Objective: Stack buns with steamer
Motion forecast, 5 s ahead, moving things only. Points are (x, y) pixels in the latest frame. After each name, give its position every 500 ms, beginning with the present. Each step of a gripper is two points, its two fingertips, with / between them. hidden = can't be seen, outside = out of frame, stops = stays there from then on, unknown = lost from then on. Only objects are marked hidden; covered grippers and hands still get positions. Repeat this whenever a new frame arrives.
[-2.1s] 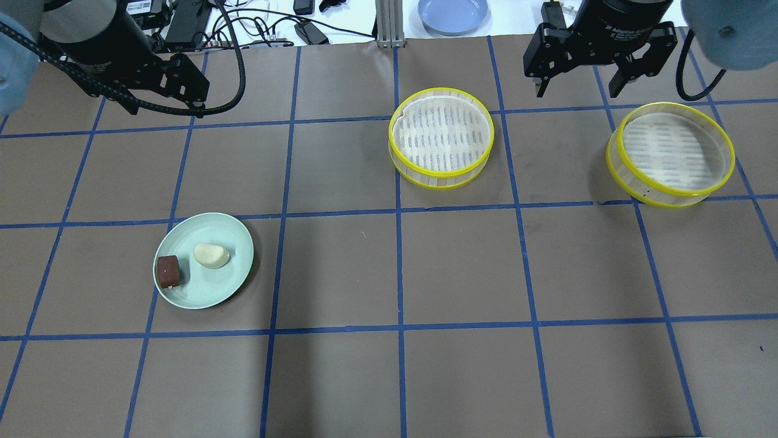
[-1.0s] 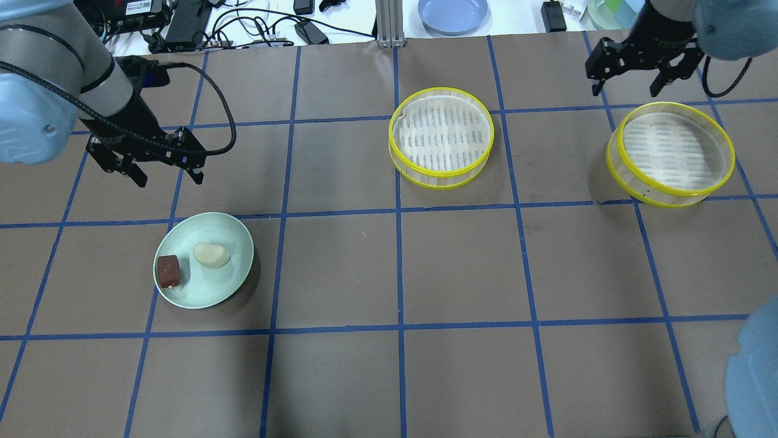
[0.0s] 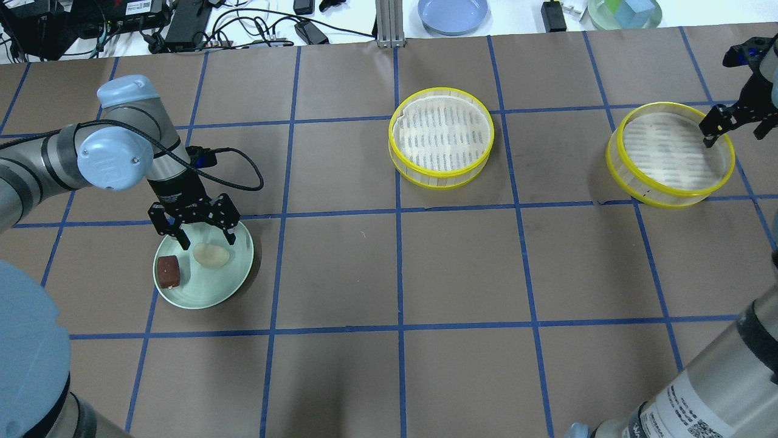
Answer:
white bun: (212, 255) (212, 255) (220, 227) (259, 165) (333, 120) (391, 117) (414, 132) (417, 136) (417, 136) hidden hidden
yellow-rimmed steamer tray: (670, 155) (670, 155) (670, 155) (669, 155) (676, 147) (681, 137) (672, 129) (643, 117) (593, 106) (513, 107) (460, 111)
robot's left gripper: (190, 248)/(232, 243) (198, 253)/(230, 250) (210, 233)/(215, 233) (254, 160)/(258, 158) (330, 98)/(332, 96) (390, 111)/(393, 109) (412, 127)/(415, 125) (401, 117)/(424, 94) (357, 83)/(387, 52) (279, 101)/(318, 82) (192, 163)/(240, 157)
robot's right gripper: (708, 143)/(755, 136) (706, 151)/(749, 147) (713, 157)/(731, 156) (714, 156)/(718, 156) (724, 146)/(728, 146) (736, 136)/(740, 136) (729, 127)/(733, 127) (705, 121)/(710, 120) (650, 108)/(655, 108) (558, 108)/(562, 109) (504, 123)/(508, 124)

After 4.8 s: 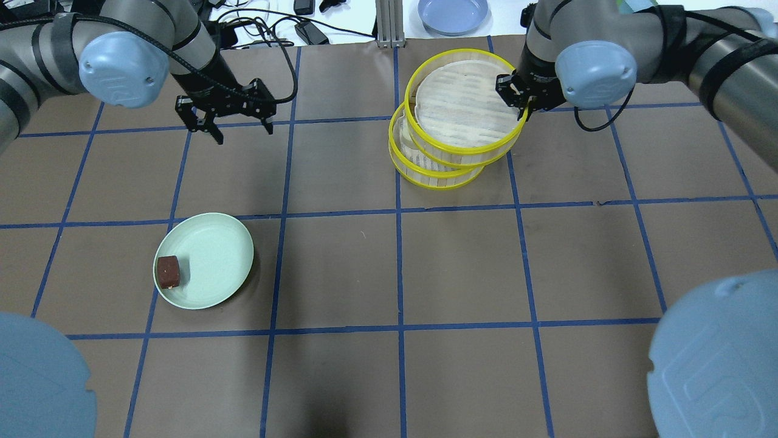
brown bun: (169, 271) (169, 271) (169, 271) (170, 271) (175, 268) (186, 248) (235, 182) (314, 94) (384, 90) (410, 107) (419, 114)
yellow-rimmed steamer tray: (464, 108) (452, 115) (444, 119) stops
robot's left gripper: (226, 140)/(271, 130) (158, 204)/(204, 200) (149, 256)/(194, 244) (149, 273)/(194, 256) (164, 275)/(187, 267) (178, 253)/(184, 251) (231, 183)/(235, 179) (311, 94)/(312, 90) (381, 91)/(383, 87) (407, 108)/(409, 104) (405, 117)/(419, 87)
robot's right gripper: (521, 117)/(525, 118) (495, 130)/(499, 130) (493, 131)/(497, 132) (493, 132)/(497, 133) (490, 127)/(497, 128) (480, 124)/(507, 129) (484, 106)/(532, 114) (515, 104)/(577, 107) (528, 106)/(594, 102) (523, 100)/(587, 96) (522, 102)/(585, 99)

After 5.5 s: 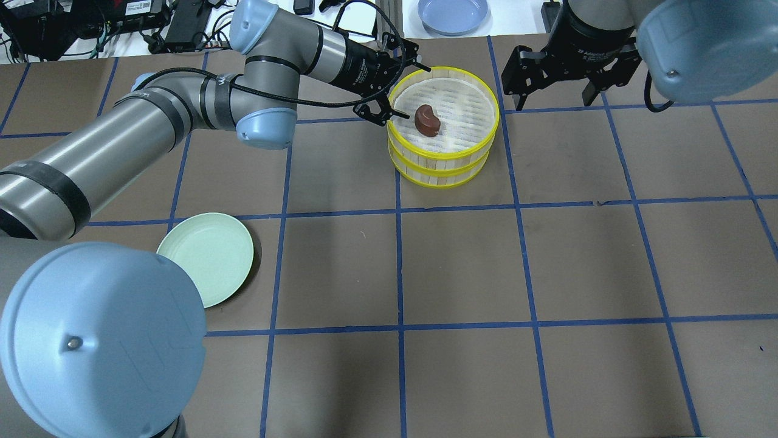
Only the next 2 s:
robot's left gripper: (408, 114)/(427, 71) (389, 91)/(413, 49) (319, 91)/(354, 59) (212, 105)/(263, 94) (158, 119)/(218, 115)

